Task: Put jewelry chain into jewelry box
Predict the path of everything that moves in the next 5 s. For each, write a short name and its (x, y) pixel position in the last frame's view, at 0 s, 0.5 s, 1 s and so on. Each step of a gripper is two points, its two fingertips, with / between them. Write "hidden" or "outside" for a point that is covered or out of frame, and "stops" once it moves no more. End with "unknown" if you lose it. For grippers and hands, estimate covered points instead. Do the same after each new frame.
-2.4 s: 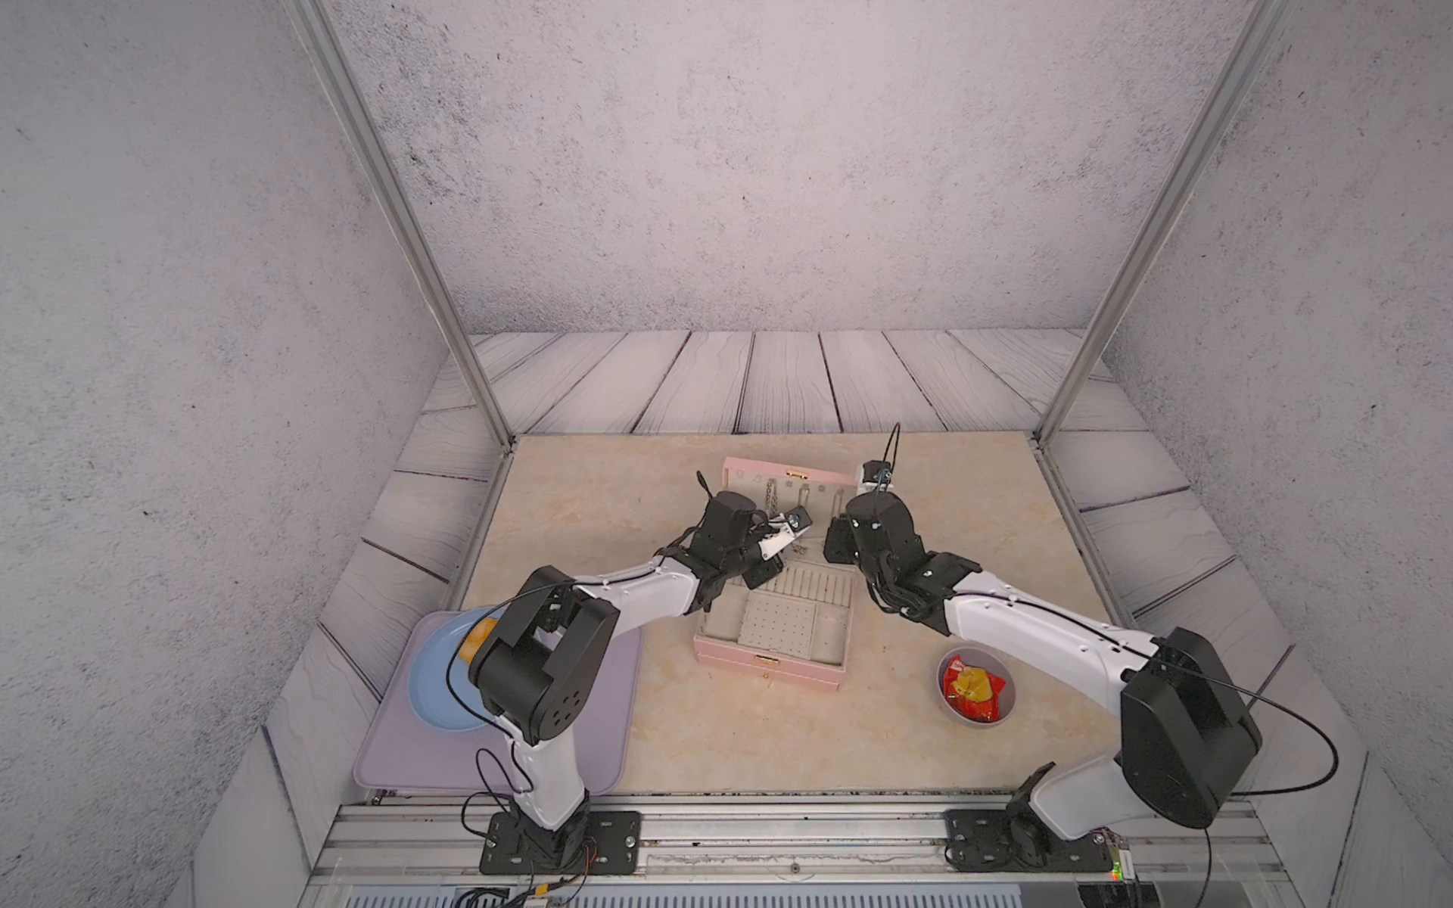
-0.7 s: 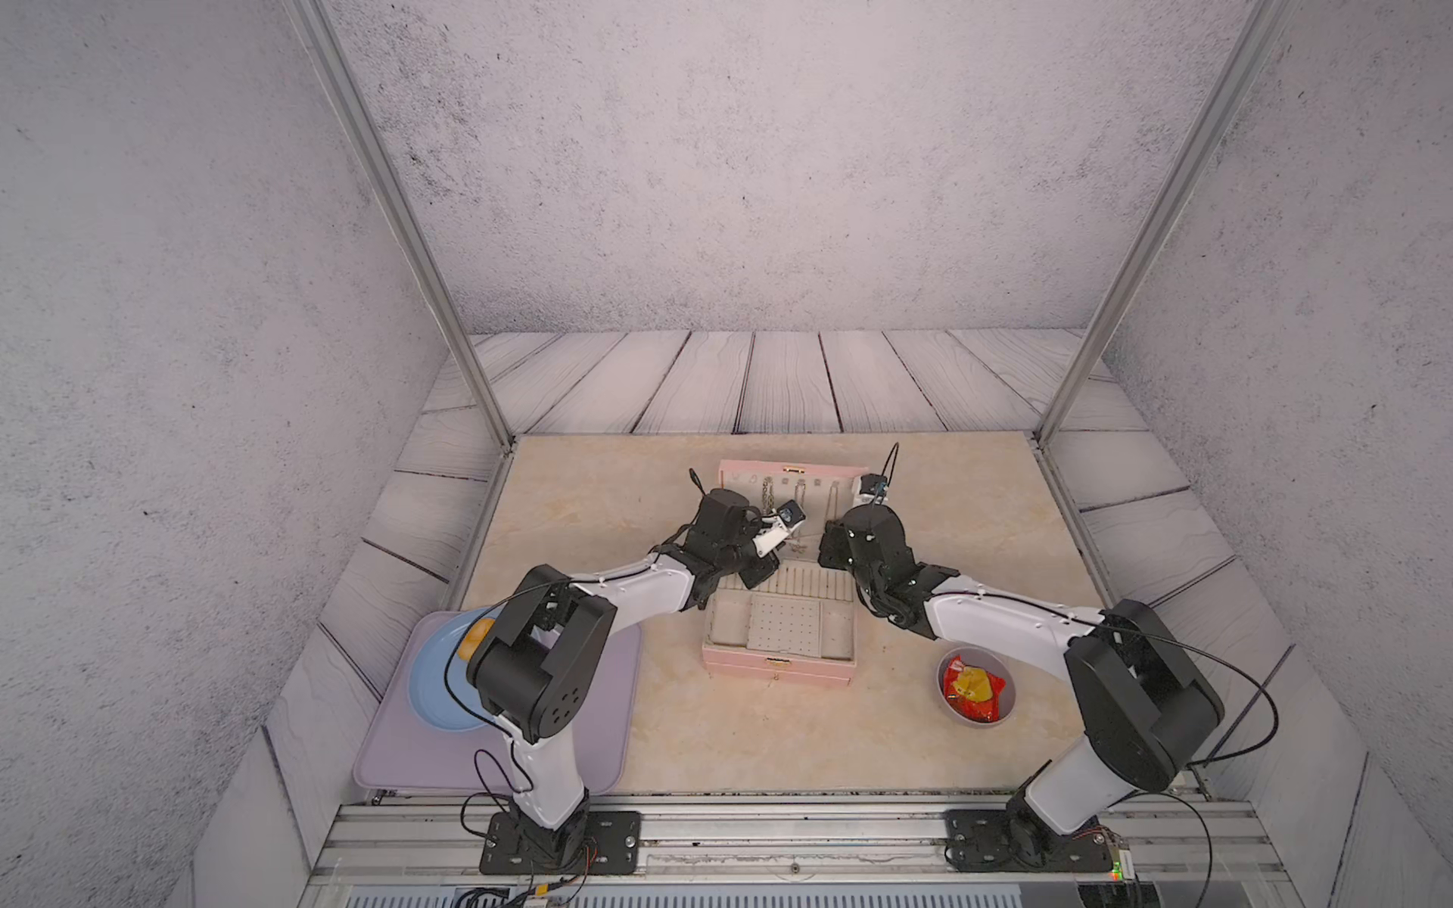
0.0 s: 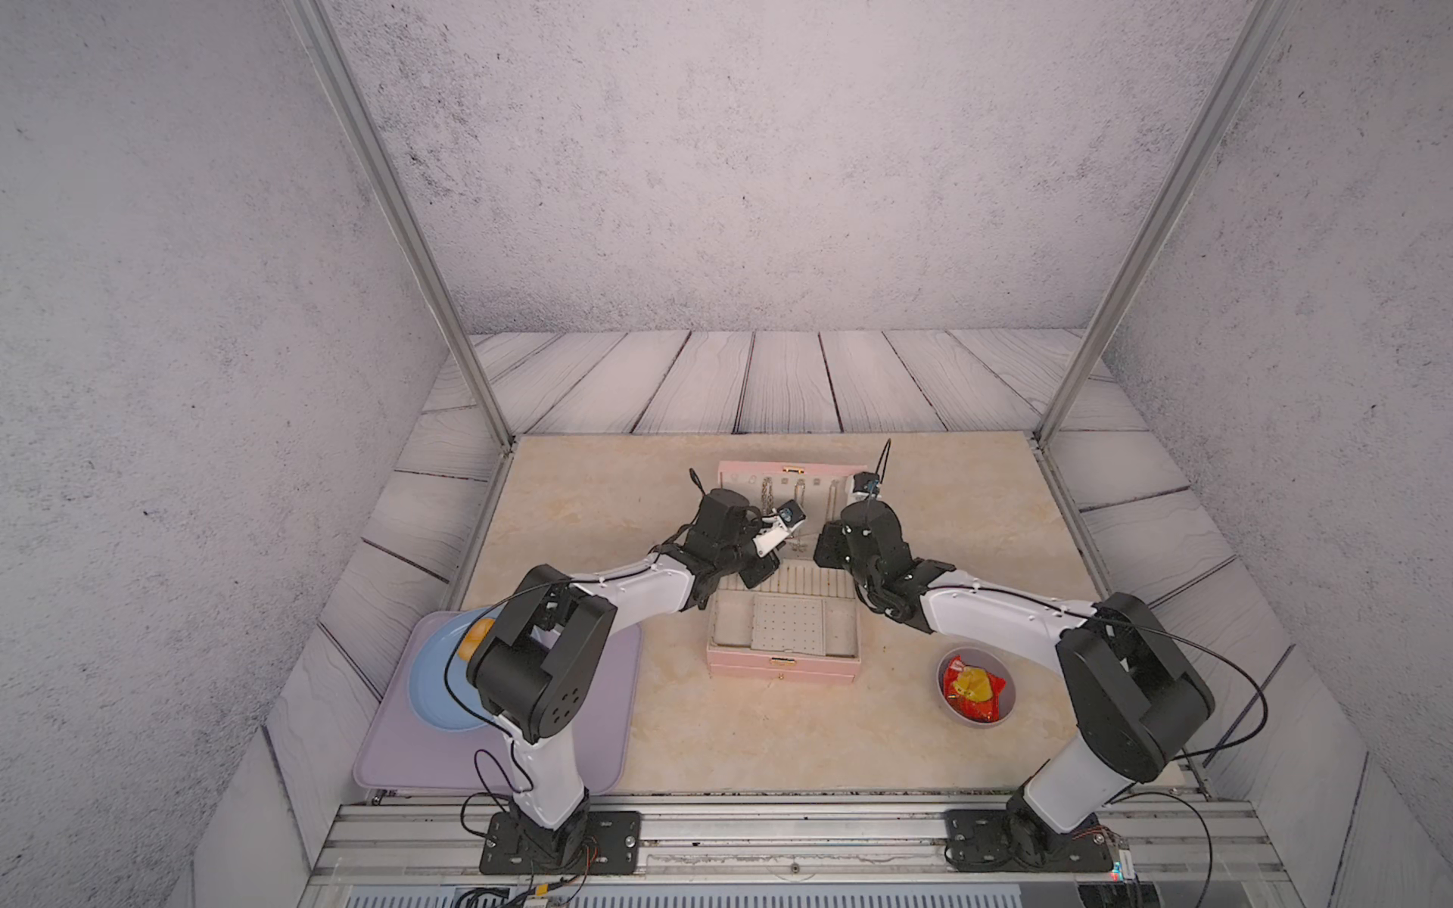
robot's right gripper: (829, 525)/(830, 525) (842, 510)/(843, 510) (842, 494)/(843, 495) (840, 487)/(841, 487) (839, 504)/(840, 505) (837, 511)/(837, 511) (836, 518)/(837, 518) (837, 524)/(838, 524) (841, 520)/(853, 521) (831, 530)/(848, 530) (821, 536)/(837, 536)

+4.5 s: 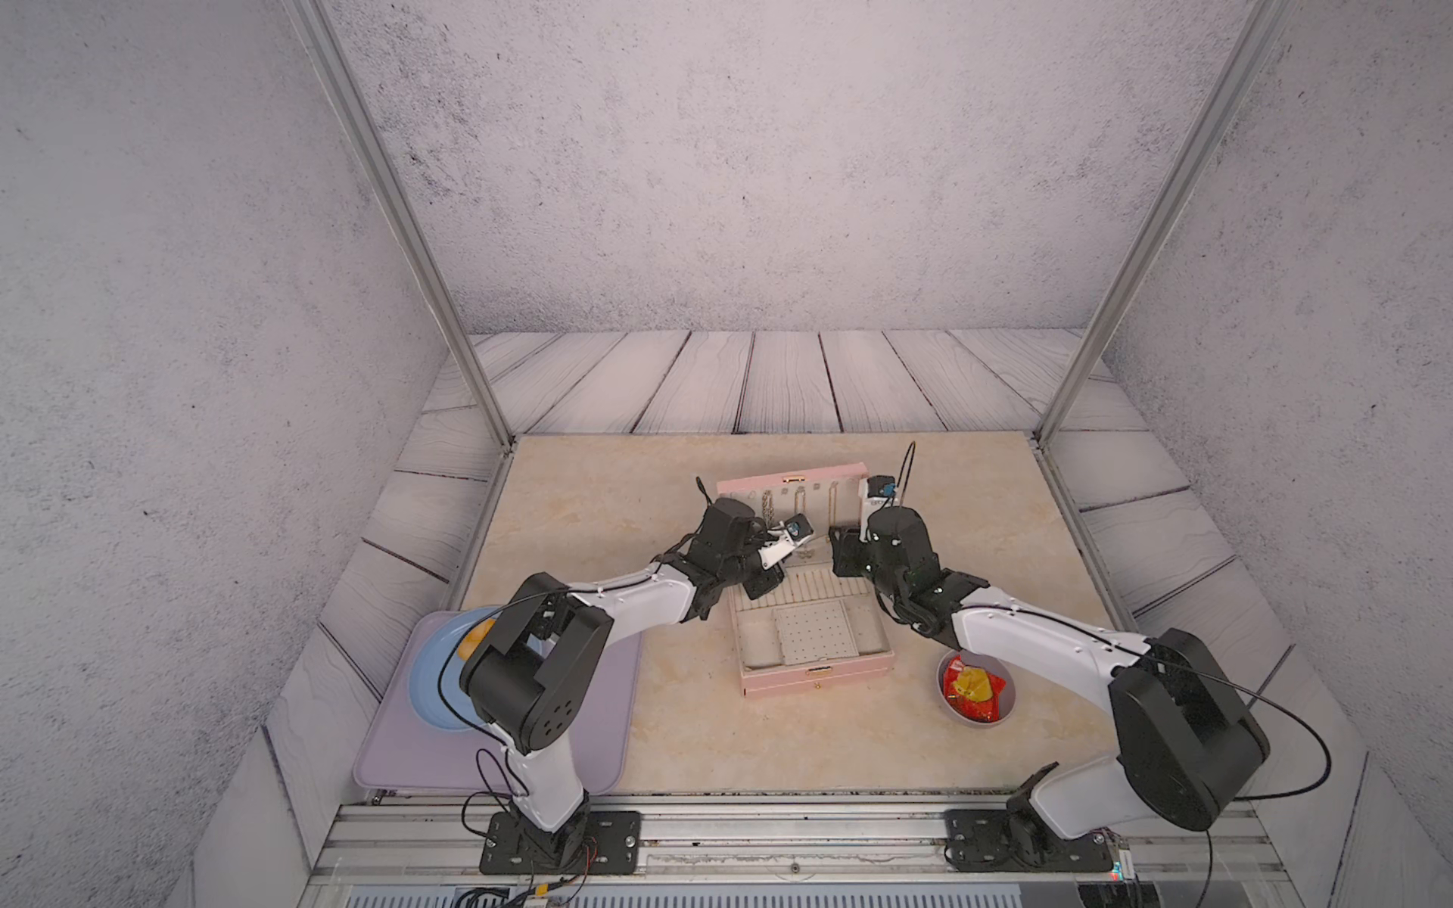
robot's left gripper: (787, 552)/(788, 554) (787, 552)/(788, 554) (786, 551)/(788, 553) (784, 548)/(785, 550) (784, 548)/(785, 550) (783, 539)/(788, 545) (783, 514)/(796, 531) (761, 511)/(786, 538) (606, 510)/(661, 518) (552, 574)/(609, 567) (564, 558)/(618, 558)
robot's right gripper: (831, 530)/(848, 530) (821, 536)/(837, 536) (827, 535)/(831, 535) (829, 541)/(832, 541) (827, 547)/(830, 547) (833, 547)/(853, 547) (826, 547)/(866, 547) (833, 551)/(879, 549) (940, 516)/(1000, 526) (975, 562)/(1033, 580) (952, 565)/(1008, 571)

